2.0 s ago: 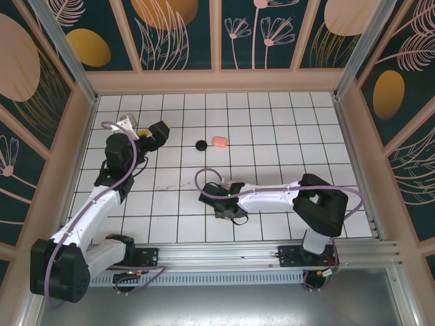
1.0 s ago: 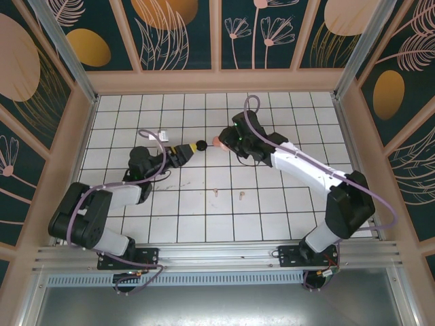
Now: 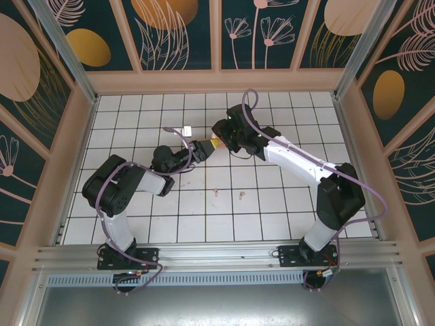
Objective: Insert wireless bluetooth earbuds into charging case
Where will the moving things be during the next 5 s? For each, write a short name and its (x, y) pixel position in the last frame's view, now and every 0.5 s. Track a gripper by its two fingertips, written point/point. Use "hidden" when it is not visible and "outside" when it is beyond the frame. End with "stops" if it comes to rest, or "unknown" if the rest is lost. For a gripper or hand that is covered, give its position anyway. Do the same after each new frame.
round pink charging case: (218, 138) (218, 138) (218, 138) (221, 140) (225, 143) stops
robot's left gripper: (215, 140)/(218, 140) (216, 137)/(219, 137) (217, 137)/(218, 137) (218, 138)/(219, 138) (224, 141)/(224, 141) (227, 151)/(227, 151) (227, 151)/(227, 151) (226, 149)/(226, 150) stops
robot's right gripper: (215, 129)/(222, 136) (215, 128)/(222, 135) (215, 128)/(222, 135) (232, 115)/(242, 126) (263, 137)/(275, 143) (242, 147)/(253, 146) (230, 148)/(242, 146) (229, 145)/(239, 144) (241, 148)/(250, 146) (234, 149)/(240, 148) (231, 146)/(235, 145)

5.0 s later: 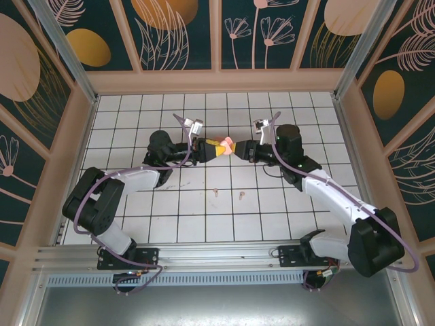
round pink charging case: (226, 146) (226, 145) (228, 132) (232, 129) (225, 140) (223, 141) (222, 141) (220, 141) (220, 140) (211, 133) (186, 121)
robot's left gripper: (225, 147)/(225, 148) (224, 146)/(224, 148) (218, 142)/(221, 147) (213, 128)/(218, 141) (217, 135)/(221, 145) (220, 139)/(222, 147) (221, 138)/(222, 145) (221, 139)/(221, 144) (220, 143)/(220, 145) (212, 137)/(213, 139) (188, 123)/(191, 125)
robot's right gripper: (231, 146)/(236, 145) (231, 144)/(231, 144) (234, 132)/(234, 132) (239, 127)/(239, 126) (232, 136)/(232, 136) (229, 138)/(230, 138) (228, 137)/(228, 137) (226, 137)/(226, 137) (225, 136)/(226, 136) (233, 145)/(244, 139) (220, 188)/(232, 187)

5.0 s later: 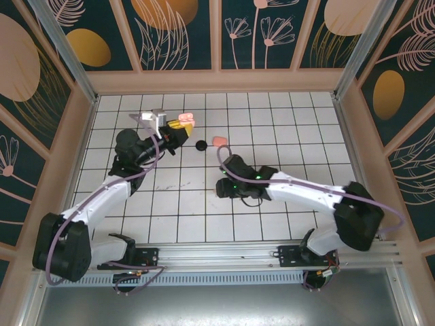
round pink charging case: (186, 121) (173, 119) (173, 119) (173, 119) (173, 119) (174, 123) (175, 129) (181, 135) (196, 140) stops
small pink earbud: (216, 192) hidden hidden hidden hidden hidden hidden hidden hidden (198, 137) (196, 140)
robot's left gripper: (188, 123)/(190, 124) (175, 121)/(178, 122) (175, 121)/(178, 122) (175, 121)/(177, 123) (175, 121)/(178, 123) (175, 122)/(178, 123) (176, 126)/(179, 128) (182, 139)/(185, 142) (199, 143)/(201, 147) (202, 143)/(204, 147) (202, 142)/(204, 147)
robot's right gripper: (220, 189)/(231, 187) (210, 186)/(220, 186) (211, 190)/(220, 189) (211, 190)/(219, 189) (213, 189)/(218, 188) (212, 187)/(215, 186) (218, 161)/(221, 160) (219, 124)/(222, 124) (203, 123)/(206, 121) (200, 132)/(202, 130) (199, 136)/(201, 134)

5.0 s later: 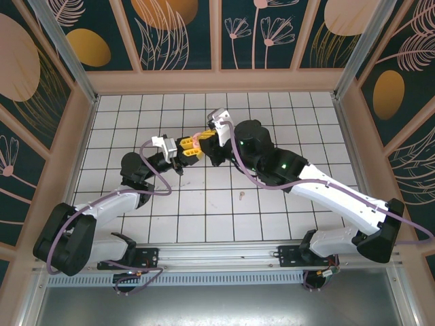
robot's left gripper: (202, 142)/(204, 147) (203, 143)/(205, 148) (204, 144)/(205, 148) (205, 144)/(206, 149) (205, 145)/(207, 149) (206, 145)/(207, 149) (207, 146)/(208, 150) (208, 146)/(209, 151) stops

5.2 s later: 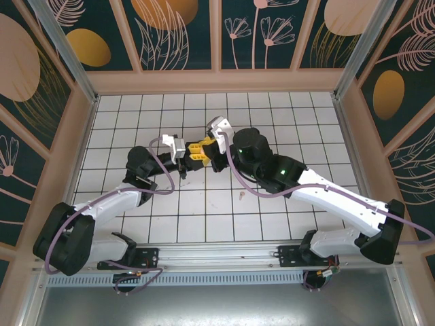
round pink charging case: (207, 145) (206, 144) (205, 143) (203, 139) (199, 138) (195, 138) (194, 139) stops
small pink earbud: hidden hidden hidden (199, 140) (196, 141) (192, 141) (190, 143) stops
robot's left gripper: (210, 149)/(211, 154) (209, 149)/(210, 153) (208, 148)/(209, 152) (205, 141)/(206, 146) (201, 139)/(203, 143) (197, 140)/(199, 144) stops
robot's right gripper: (203, 141)/(204, 141) (205, 142)/(205, 142) (201, 146)/(204, 143) (203, 138)/(218, 128) (243, 150)/(259, 151) (244, 184)/(256, 188) (239, 188)/(249, 191) (238, 190)/(246, 193) (239, 191)/(245, 193) stops

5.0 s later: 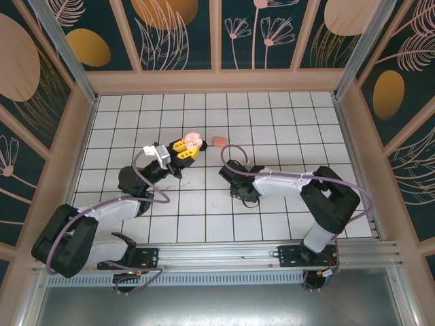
round pink charging case: (193, 141) (193, 141) (194, 142) (198, 138) (201, 131) (202, 129) (202, 129) (202, 129) (202, 130) (204, 133) (207, 136)
small pink earbud: (190, 144) (190, 144) (191, 145) (195, 142) (198, 135) (199, 133) (199, 132) (198, 132) (198, 133) (201, 136) (203, 139)
robot's left gripper: (195, 142)/(197, 146) (195, 142)/(197, 146) (196, 143)/(198, 148) (199, 140)/(201, 144) (204, 132)/(206, 136) (204, 131)/(206, 135) (204, 130)/(206, 134) (204, 131)/(206, 135) (204, 131)/(206, 135) (204, 131)/(207, 135) (208, 138)/(209, 142)
robot's right gripper: (238, 192)/(243, 193) (236, 187)/(239, 188) (229, 148)/(233, 149) (225, 109)/(229, 109) (215, 112)/(218, 112) (208, 116)/(211, 116) (206, 119)/(209, 119) (205, 120)/(207, 120) (203, 123)/(205, 123) (202, 119)/(218, 117) (209, 107)/(216, 107)

